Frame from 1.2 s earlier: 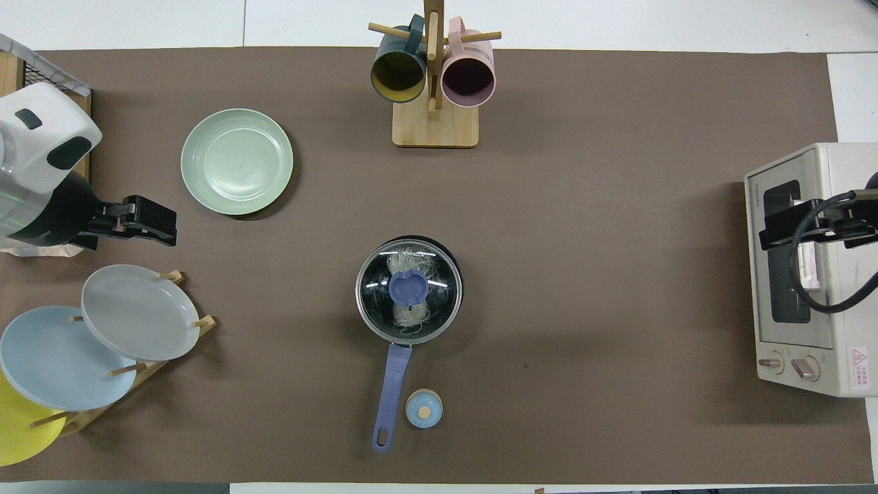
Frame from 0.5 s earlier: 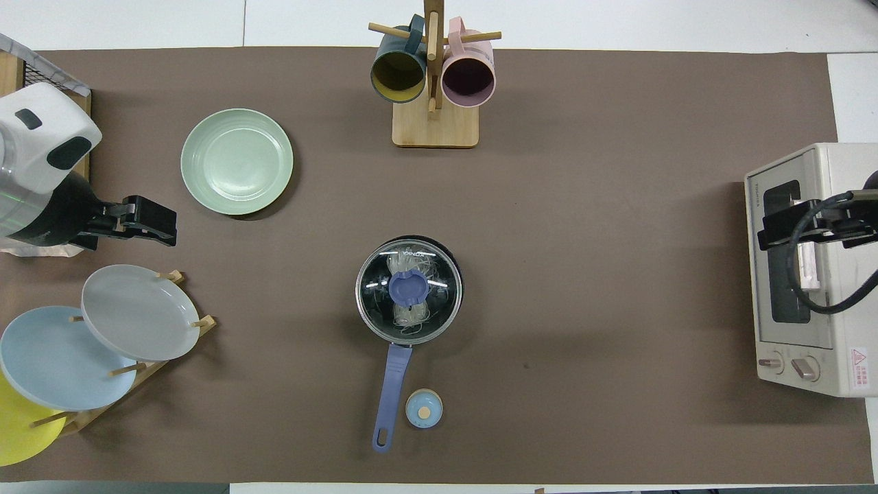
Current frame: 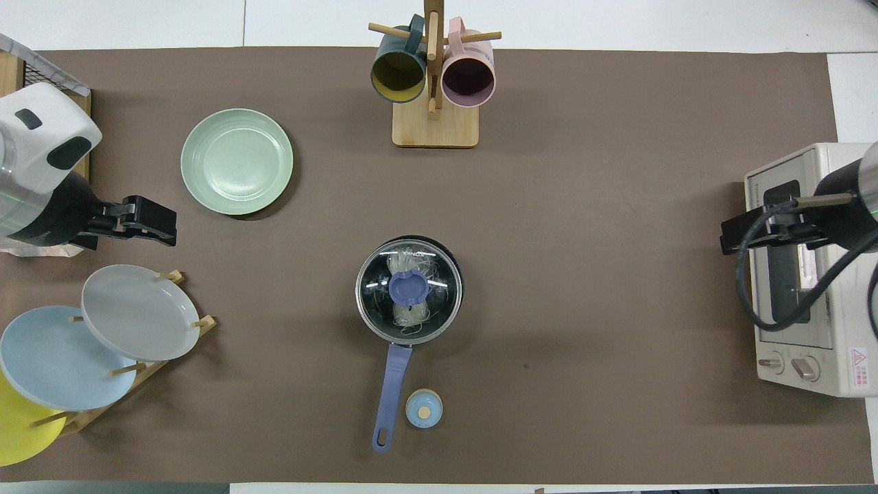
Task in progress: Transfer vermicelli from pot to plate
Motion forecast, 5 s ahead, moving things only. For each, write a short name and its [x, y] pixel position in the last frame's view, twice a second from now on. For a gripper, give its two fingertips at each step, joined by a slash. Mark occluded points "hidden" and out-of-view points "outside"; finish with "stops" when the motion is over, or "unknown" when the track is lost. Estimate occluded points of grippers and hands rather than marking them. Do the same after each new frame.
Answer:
glass lid with blue knob: [409, 291] [409, 291] [409, 291] hidden hidden [409, 291] [409, 291] hidden [559, 197] [622, 195] [626, 216]
robot's left gripper: [167, 235]/[92, 240] [167, 235]/[92, 240] [167, 235]/[92, 240] [167, 235]/[92, 240] [167, 235]/[92, 239] [167, 235]/[92, 239] [166, 235]/[91, 239] [166, 234]/[91, 239] [243, 247]/[172, 248] [415, 295]/[359, 295] [433, 292]/[381, 294]
robot's right gripper: [807, 239]/[728, 244] [685, 240]/[609, 243] [494, 268]/[429, 262] [440, 294]/[383, 291] [440, 303]/[387, 302] [432, 296]/[389, 295] [430, 295]/[392, 294] [463, 258]/[423, 259] [591, 190]/[552, 198] [659, 187]/[625, 196] [653, 213]/[620, 221]

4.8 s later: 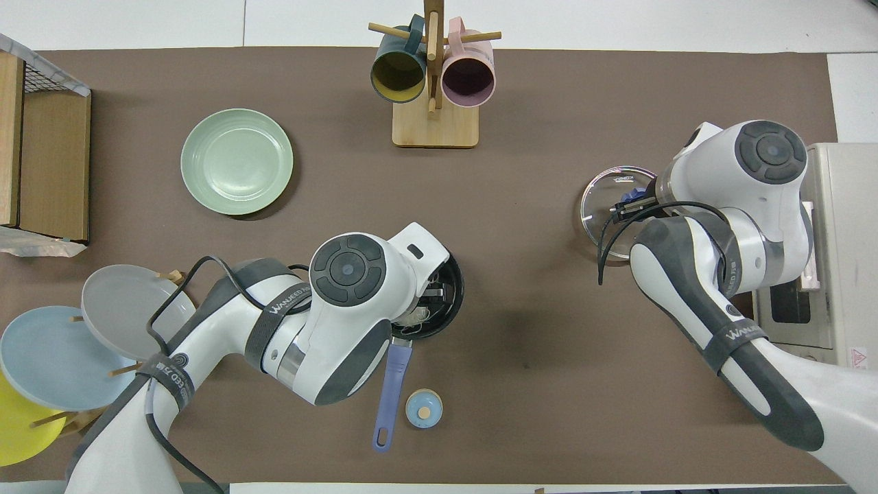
white vermicelli bundle: [409, 284] [409, 284] [409, 284] [409, 284] hidden [350, 241] [269, 191] [257, 178] [245, 164] [237, 155] [237, 155]
robot's left gripper: [433, 295]/[381, 296] [436, 295]/[386, 297] [438, 295]/[390, 297] [423, 295]/[406, 295] [407, 282]/[399, 283] [358, 251]/[348, 253] [219, 186]/[209, 189] [207, 160]/[199, 161] [228, 159]/[220, 159] [233, 156]/[195, 155] [168, 175]/[101, 176]
robot's right gripper: [654, 208]/[621, 216] [651, 216]/[619, 224] [665, 211]/[616, 222] [735, 199]/[672, 212] [811, 232]/[730, 245] [826, 246]/[745, 256] [844, 243]/[763, 249] [845, 244]/[764, 250] [850, 255]/[769, 260] [852, 242]/[771, 246] [850, 239]/[769, 243]

